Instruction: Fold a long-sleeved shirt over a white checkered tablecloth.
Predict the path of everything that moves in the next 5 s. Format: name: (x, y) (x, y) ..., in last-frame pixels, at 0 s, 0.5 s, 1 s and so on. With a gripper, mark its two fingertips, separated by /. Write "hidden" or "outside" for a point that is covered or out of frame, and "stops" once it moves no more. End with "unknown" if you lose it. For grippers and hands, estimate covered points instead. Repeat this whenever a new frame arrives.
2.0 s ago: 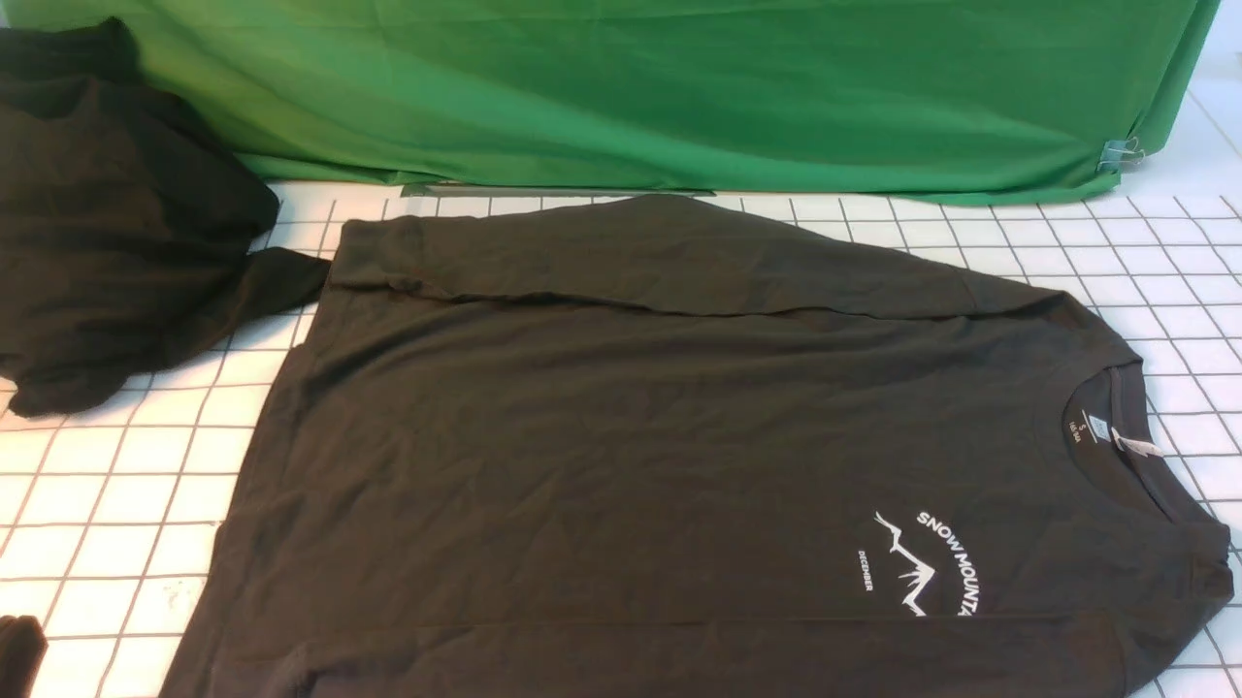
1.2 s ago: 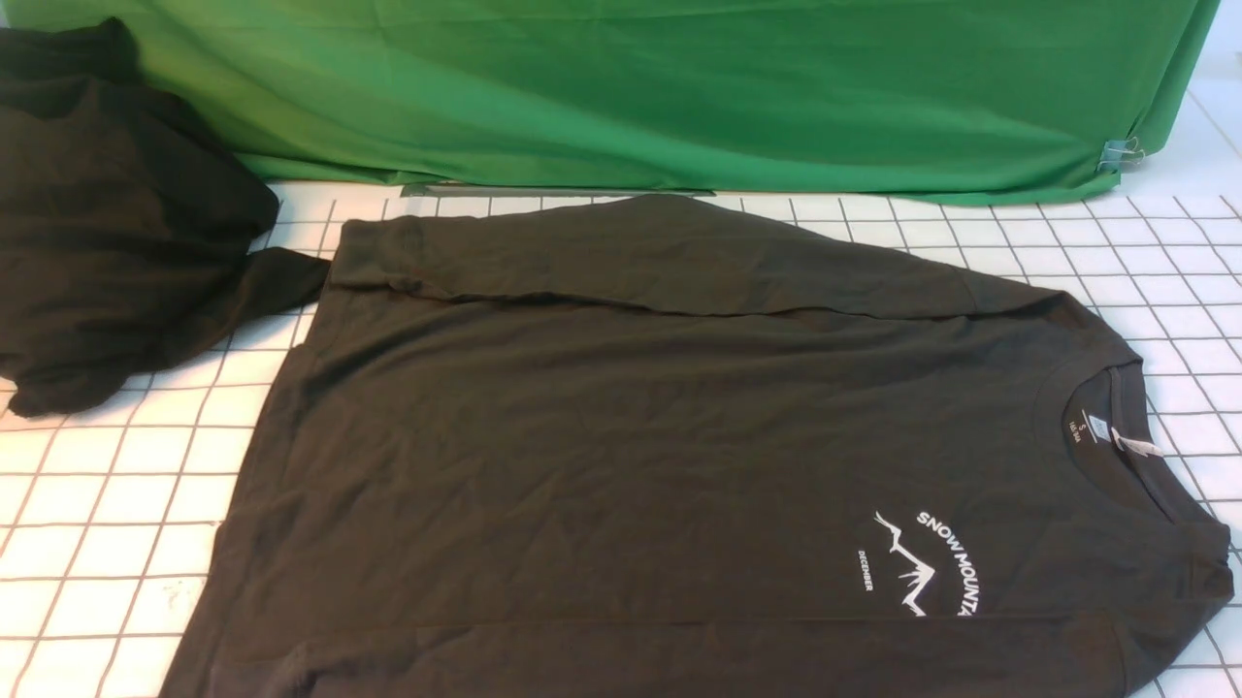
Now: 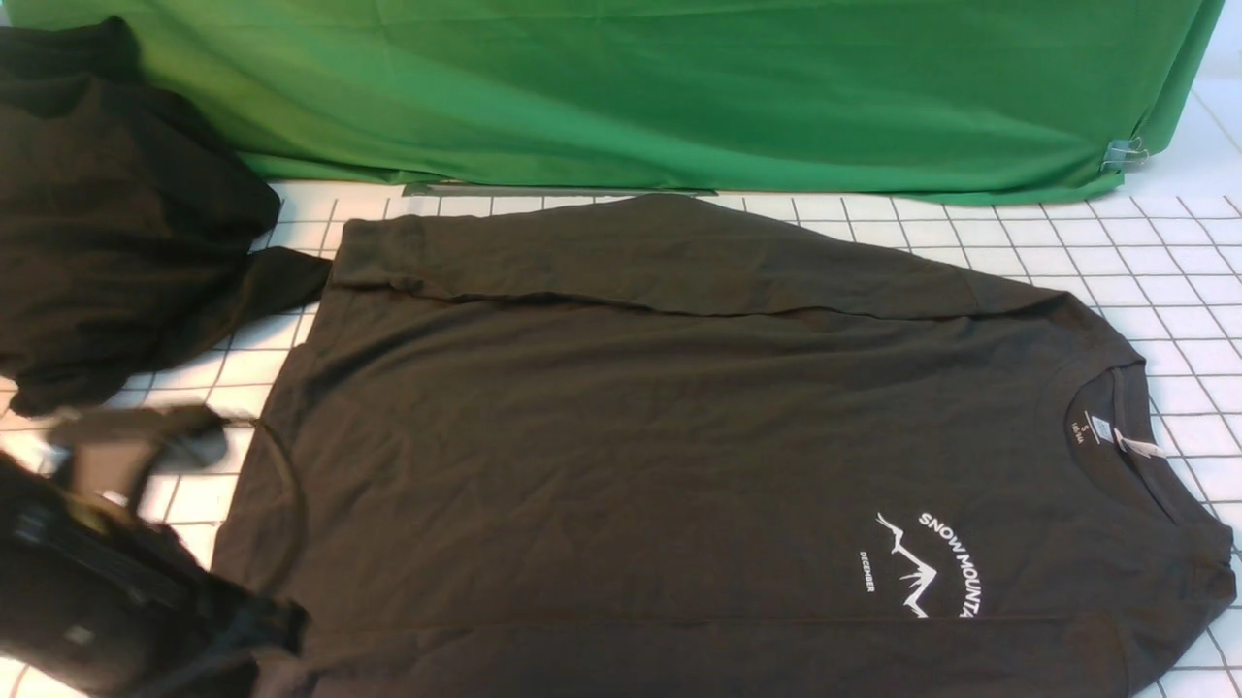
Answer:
robot's left gripper: (232, 666)/(232, 666) (227, 675)/(264, 679) (217, 677)/(299, 678) (258, 583)/(262, 584) (301, 293)/(305, 293) (341, 321)/(345, 321) (330, 309)/(333, 309) (334, 309)/(337, 309) (331, 336)/(334, 336) (336, 340)/(339, 340) (297, 317)/(359, 315)
robot's right gripper: outside (1226, 544)/(1229, 543) (1221, 539)/(1226, 537) (1220, 539)/(1227, 537) (1217, 538)/(1226, 536) (1101, 615)/(1109, 611) outside/(846, 678) (780, 656)/(796, 644) outside outside outside/(912, 670)

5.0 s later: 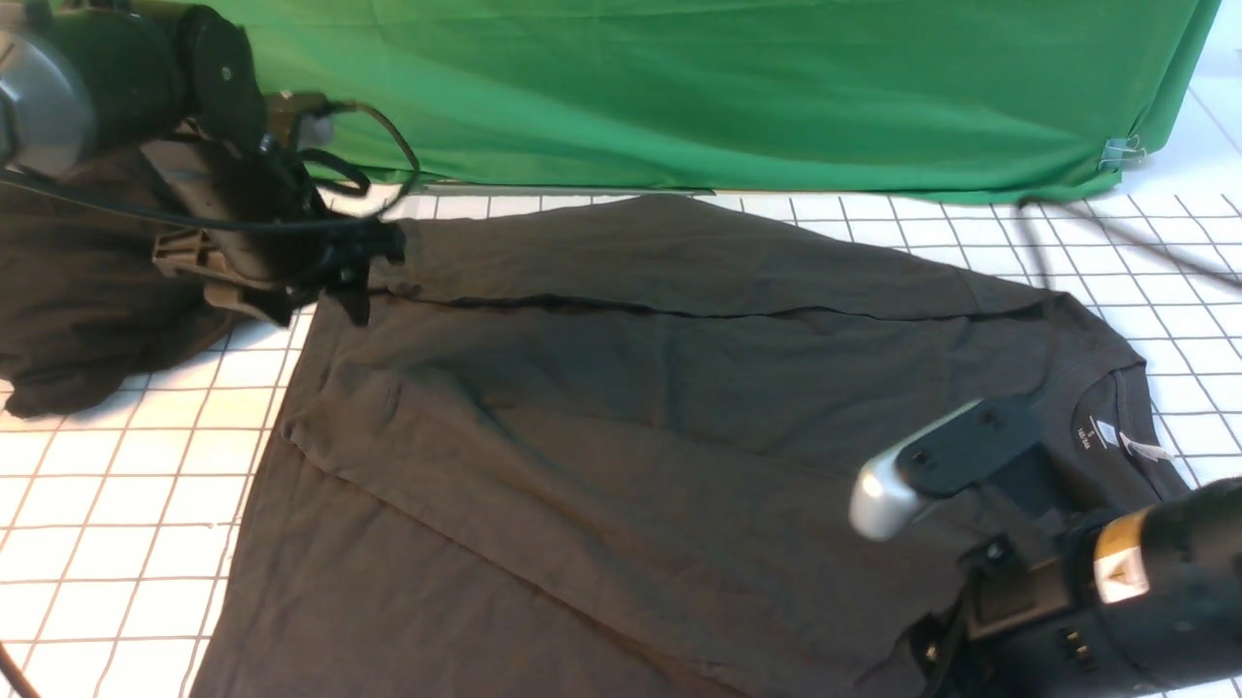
dark long-sleeved shirt: (679, 473) (679, 473) (679, 473) (679, 474) (679, 475) (677, 479) (674, 484) (671, 489) (671, 489) (660, 494) (649, 504)
robot's left gripper: (297, 317)/(359, 315) (338, 262)/(391, 251) (341, 274)/(391, 263) (372, 260)/(374, 260) (364, 199)/(366, 199) (275, 401)/(277, 401) (269, 502)/(296, 499) outside outside outside outside
robot's right gripper: outside/(912, 670) (865, 641)/(912, 609) (862, 632)/(909, 600) (862, 631)/(909, 599) (901, 502)/(953, 472) (967, 421)/(1025, 397) (968, 421)/(1026, 397) (969, 422)/(1026, 398) (989, 495)/(1041, 465) outside outside

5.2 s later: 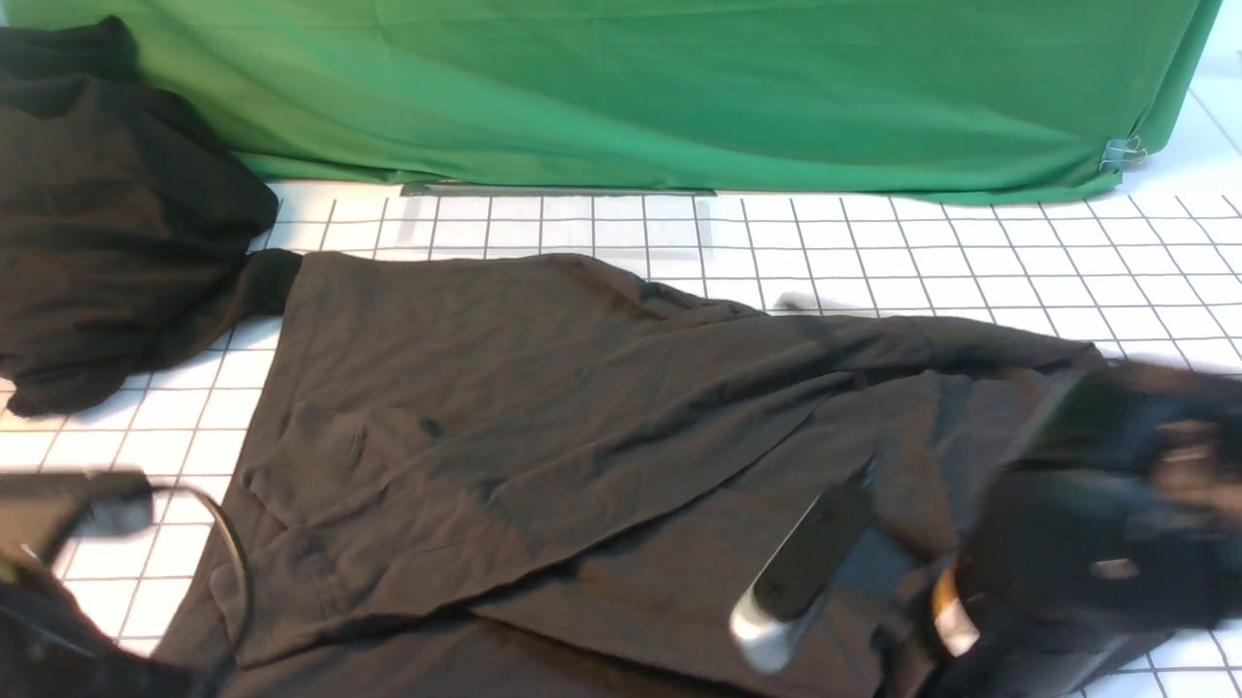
dark long-sleeved shirt: (644, 508) (644, 462) (644, 416) (644, 370) stops
robot's left gripper: outside (187, 311)/(191, 311) (258, 237)/(261, 237) (240, 224)/(276, 222) (323, 160)/(332, 159) (403, 420)/(403, 420) (397, 429)/(397, 429) (395, 427)/(396, 427) (325, 263)/(325, 263) (264, 238)/(311, 240) (306, 280)/(319, 281)
robot's right gripper: outside (872, 342)/(877, 337) (772, 276)/(777, 273) (726, 273)/(770, 246) (955, 232)/(963, 227) (1042, 372)/(1089, 365) (1045, 365)/(1046, 364) (1084, 308)/(1089, 307) (1121, 235)/(1157, 232) (1053, 212)/(1085, 206) (1042, 207)/(1075, 201)

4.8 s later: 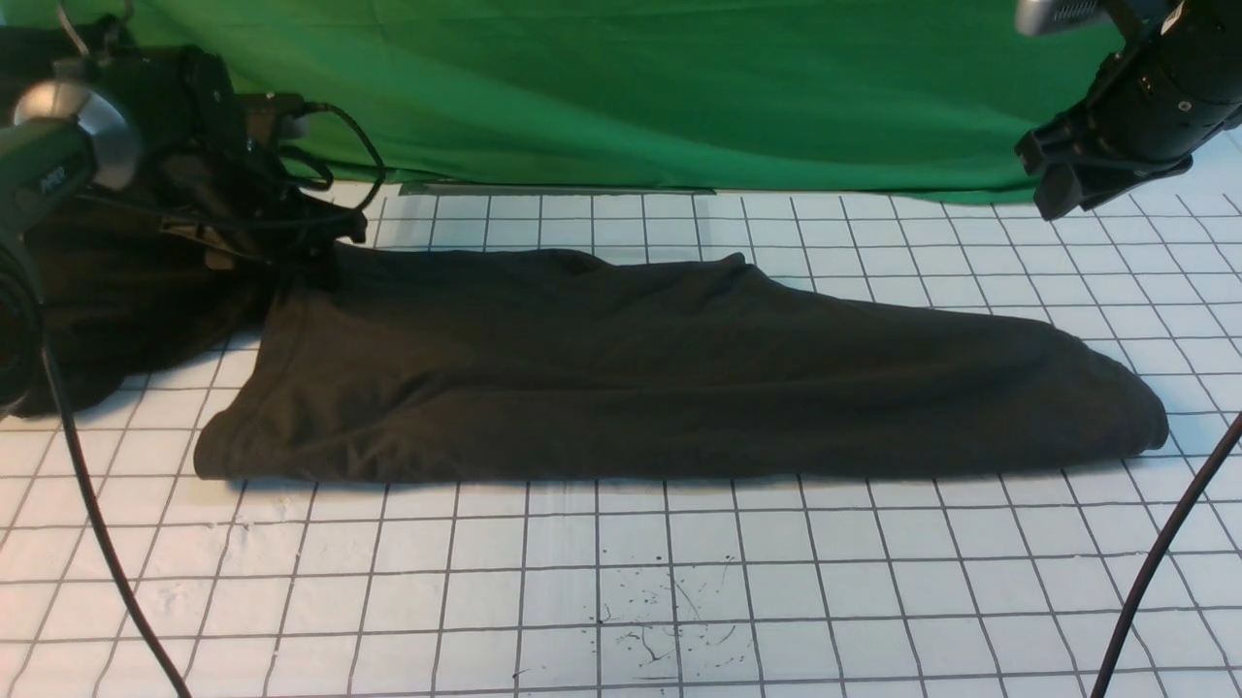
dark long-sleeved shirt: (644, 376) (641, 372) (637, 365) (640, 368) (637, 365) (628, 356) (631, 358) (637, 362) stops
robot's left gripper: (287, 274)/(335, 275) (299, 225)/(303, 225) (301, 241)/(311, 242) (294, 270)/(326, 272) (302, 247)/(334, 250) (312, 201)/(315, 201) (308, 192)/(311, 193) (255, 214)/(310, 218) (244, 330)/(252, 331) (215, 357)/(254, 359) (217, 422)/(279, 423)
robot's right gripper: (1042, 207)/(1075, 201) (1041, 204)/(1074, 198) (1041, 202)/(1073, 195) (1040, 202)/(1073, 195) (1040, 202)/(1073, 195) (1039, 196)/(1072, 189) (1038, 192)/(1071, 185) (1041, 231)/(1086, 224) (1045, 318)/(1112, 309) (1084, 372)/(1152, 365) (1084, 384)/(1152, 376)

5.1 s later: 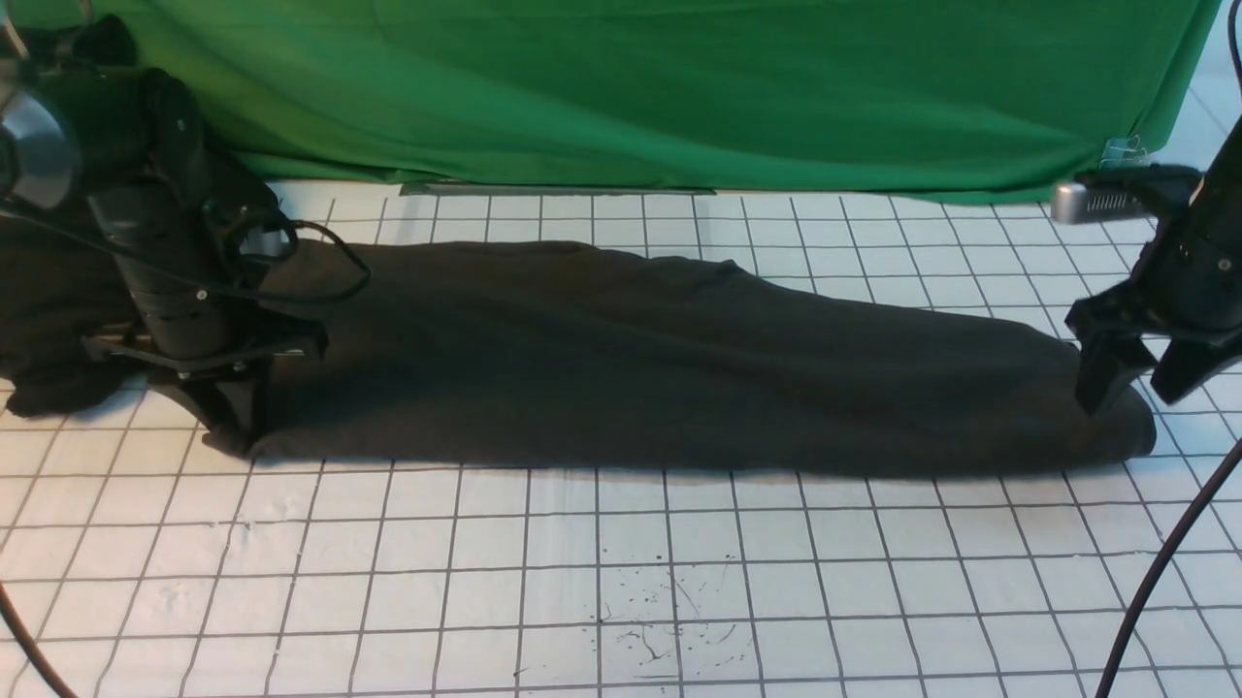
dark long-sleeved shirt: (642, 366) (643, 369) (644, 376) (644, 465) (637, 471) (637, 471) (637, 471) (637, 471) (637, 471) (636, 466) (633, 446)
robot's left gripper: (229, 426)/(263, 426) (237, 442)/(239, 442) (212, 417)/(214, 417) (169, 554)/(171, 554) (76, 549)/(162, 549) (154, 302)/(236, 295) (229, 369)/(295, 365) (267, 346)/(272, 346) (263, 345)/(268, 345) (266, 348)/(270, 348) (261, 277)/(266, 276)
robot's right gripper: (1086, 399)/(1154, 392) (1104, 418)/(1181, 417) (1135, 456)/(1139, 455) (1195, 505)/(1216, 505) (1188, 464)/outside (1187, 416)/outside (1177, 407)/outside (875, 278)/(932, 258) (583, 317)/(628, 287) (590, 345)/(597, 340) (605, 287)/(607, 286)

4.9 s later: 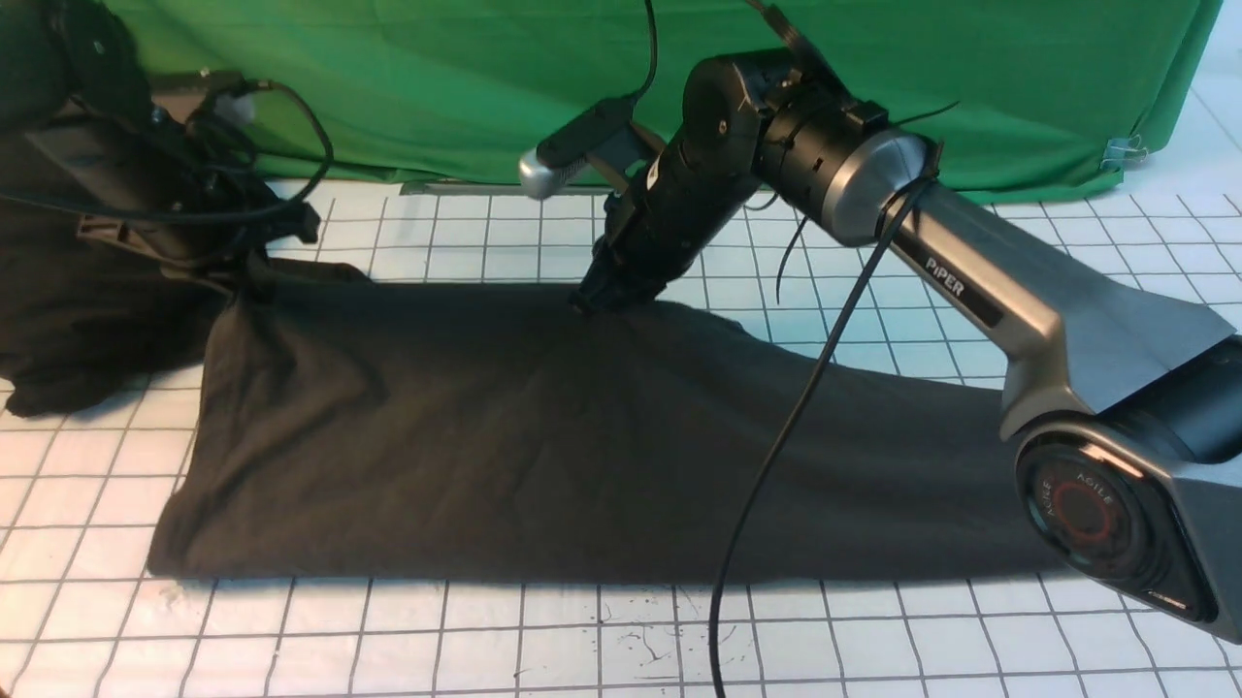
dark long-sleeved shirt: (633, 446) (633, 444) (633, 444) (633, 444) (633, 444) (633, 444) (676, 449) (693, 441) (604, 430) (552, 438) (547, 446)
robot's left gripper: (259, 287)/(264, 287) (270, 288)/(282, 289) (223, 274)/(295, 274) (262, 310)/(263, 310) (298, 447)/(298, 447) (278, 487)/(278, 487) (217, 370)/(218, 370) (212, 359)/(212, 359) (226, 355)/(226, 355) (225, 356)/(226, 356) (255, 349)/(255, 349)
robot's right gripper: (604, 294)/(605, 293) (600, 287)/(608, 281) (607, 307)/(627, 293) (696, 239)/(701, 236) (1057, 360)/(1078, 356) (1113, 484)/(1202, 486) (1140, 508)/(1145, 509) (1175, 351)/(1179, 352) (632, 202)/(636, 202) (365, 412)/(378, 413) (448, 252)/(498, 247)

